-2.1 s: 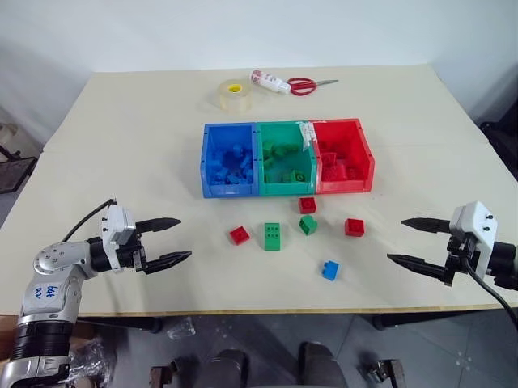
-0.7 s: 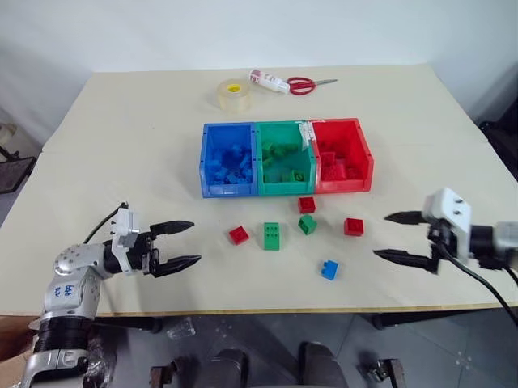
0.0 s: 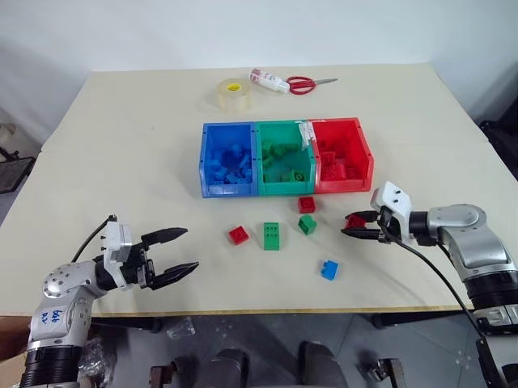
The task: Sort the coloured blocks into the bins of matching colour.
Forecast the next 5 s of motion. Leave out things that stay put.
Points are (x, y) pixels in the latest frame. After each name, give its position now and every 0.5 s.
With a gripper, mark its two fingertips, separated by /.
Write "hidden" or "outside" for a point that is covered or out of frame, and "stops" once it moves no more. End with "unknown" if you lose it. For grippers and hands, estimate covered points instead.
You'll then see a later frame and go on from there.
red square block: (355, 223) (343, 187) (332, 157) (334, 155) (336, 153) (335, 153) (334, 152) (333, 151) hidden (324, 150) (331, 151)
blue block: (329, 270) (326, 270) (325, 269) (327, 269) (329, 269) (328, 262) (307, 222) (247, 169) (207, 168) (213, 167) (220, 166)
small green block: (307, 225) (304, 224) (303, 224) (304, 224) (306, 224) (305, 224) (304, 224) (298, 224) (293, 224) (297, 224) (303, 223)
red square block: (307, 205) (303, 204) (302, 205) (304, 205) (305, 205) (305, 205) (303, 204) (297, 204) (291, 204) (296, 204) (302, 204)
long green block: (272, 236) (268, 236) (267, 237) (269, 236) (270, 236) (270, 236) (268, 236) (263, 236) (259, 237) (263, 236) (268, 235)
flat red block: (239, 235) (235, 236) (234, 236) (236, 236) (238, 235) (237, 235) (235, 236) (230, 237) (225, 238) (229, 237) (235, 235)
left gripper: (188, 230)/(199, 264) (193, 222)/(204, 255) (198, 215)/(209, 247) (199, 220)/(209, 253) (200, 225)/(210, 258) (201, 228)/(212, 261) (202, 222)/(214, 255) (205, 216)/(218, 249) stops
right gripper: (345, 217)/(341, 230) (342, 169)/(329, 190) (338, 133)/(318, 162) (330, 190)/(319, 224) (322, 248)/(321, 285) (313, 249)/(311, 274) (290, 213)/(287, 230) (245, 144)/(234, 167) (248, 146)/(231, 179) (317, 202)/(306, 236) (352, 225)/(339, 254)

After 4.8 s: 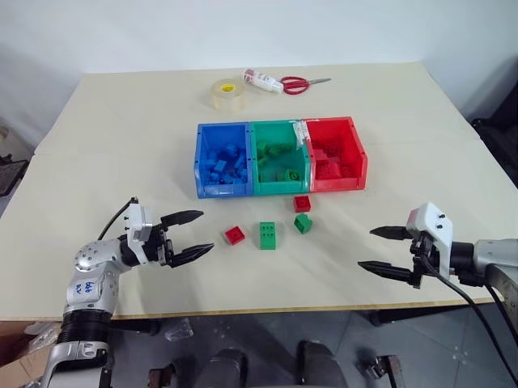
small green block: (303, 223) (303, 223) (298, 185) (294, 147) (268, 154) (269, 158) (270, 158) (270, 158) (266, 158) stops
red square block: (302, 204) (302, 204) (299, 203) (295, 202) (292, 202) (297, 202) (299, 202) (298, 202) (294, 212) (313, 178) (326, 147)
left gripper: (204, 213)/(215, 245) (208, 214)/(218, 247) (210, 218)/(220, 251) (212, 221)/(221, 255) (213, 227)/(223, 260) (207, 221)/(216, 255) (201, 213)/(209, 249) (197, 221)/(206, 259) (195, 222)/(206, 259) (203, 217)/(213, 255) (206, 219)/(215, 256)
right gripper: (370, 232)/(358, 263) (325, 214)/(311, 241) (309, 176)/(297, 197) (292, 137)/(283, 153) (289, 137)/(274, 164) (354, 202)/(339, 233) (348, 215)/(332, 242) (310, 200)/(290, 221) (294, 205)/(281, 221) (318, 162)/(299, 182) (341, 151)/(319, 177)

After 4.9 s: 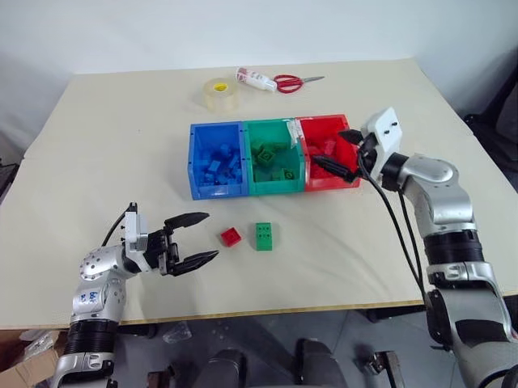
blue block: (215, 167) (210, 167) (228, 164) (226, 165) (225, 165) (226, 164) (224, 165) hidden hidden hidden (224, 164)
small green block: (265, 157) (261, 158) (278, 158) (277, 158) (276, 158) (277, 158) (275, 157) hidden hidden hidden (275, 157)
red square block: (329, 147) (317, 148) (336, 150) stops
long green block: (264, 236) (261, 236) (274, 235) (279, 231) (284, 227) (285, 226) stops
flat red block: (231, 237) (227, 238) (241, 234) hidden hidden (240, 234) stops
left gripper: (210, 214)/(219, 251) (192, 236)/(202, 273) (210, 238)/(219, 279) (250, 229)/(254, 268) (282, 222)/(282, 258) (288, 213)/(291, 247) (292, 210)/(295, 240) (297, 180)/(303, 207) (300, 157)/(311, 183) (292, 178)/(308, 202) (281, 196)/(299, 219)
right gripper: (338, 133)/(311, 157) (353, 223)/(350, 258) (345, 210)/(342, 246) (347, 217)/(338, 252) (349, 223)/(335, 258) (350, 220)/(335, 254) (351, 216)/(336, 251) (356, 211)/(339, 244) (363, 207)/(344, 239) (362, 209)/(346, 243) (362, 211)/(347, 246)

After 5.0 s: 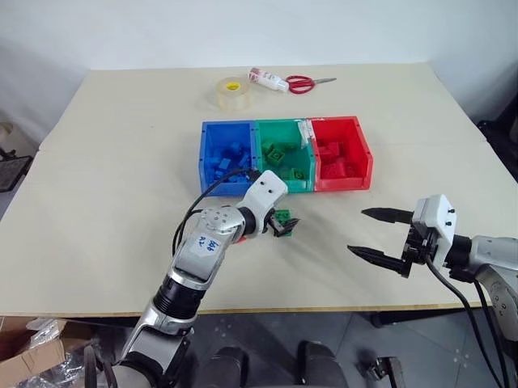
long green block: (282, 223) (285, 222) (291, 216) (297, 209) (300, 190) (286, 172) (281, 164) (282, 164) (283, 164) (283, 164) hidden
flat red block: (236, 234) hidden hidden hidden (238, 234) (235, 234) (233, 235) (234, 235) (260, 212) (302, 174) (331, 154)
left gripper: (281, 196)/(299, 219) (283, 207)/(297, 231) (284, 209)/(296, 228) (285, 208)/(295, 221) (283, 195)/(295, 212) (268, 181)/(283, 209) (245, 193)/(257, 229) (241, 214)/(248, 249) (264, 200)/(271, 229) (305, 162)/(314, 184) (323, 133)/(336, 153)
right gripper: (362, 211)/(347, 246) (360, 208)/(347, 244) (360, 207)/(347, 243) (361, 207)/(347, 242) (361, 206)/(347, 240) (362, 204)/(347, 238) (358, 202)/(345, 238) (355, 206)/(344, 242) (363, 208)/(349, 243) (376, 208)/(357, 243) (383, 208)/(360, 242)

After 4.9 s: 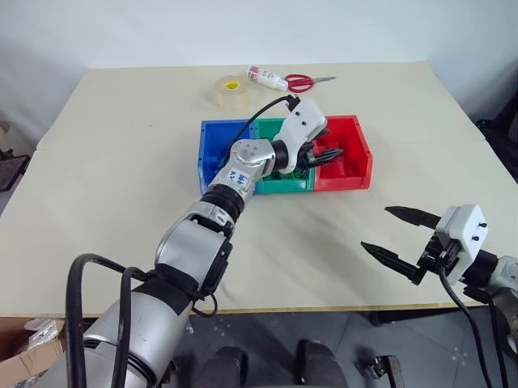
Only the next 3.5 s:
blue block: (223, 164) hidden hidden (219, 164) (215, 164) (212, 165) stops
small green block: hidden hidden (271, 155) (269, 155) (265, 155) (261, 155) stops
red square block: (333, 148) (333, 148) (331, 148) (328, 148) (324, 146) (319, 145) stops
long green block: hidden hidden (282, 163) (280, 163) (276, 163) (272, 163) stops
flat red block: (331, 147) (330, 180) (328, 199) (326, 199) (321, 197) (318, 186) (325, 168) (330, 154)
left gripper: (329, 132)/(343, 150) (296, 137)/(309, 166) (248, 166)/(254, 203) (204, 206)/(205, 249) (204, 210)/(209, 253) (203, 203)/(212, 244) (196, 194)/(210, 230) (186, 198)/(202, 230)
right gripper: (384, 209)/(361, 242) (376, 204)/(355, 238) (363, 205)/(343, 236) (342, 203)/(320, 224) (326, 192)/(305, 203) (329, 191)/(315, 203) (343, 188)/(330, 211) (368, 194)/(357, 226)

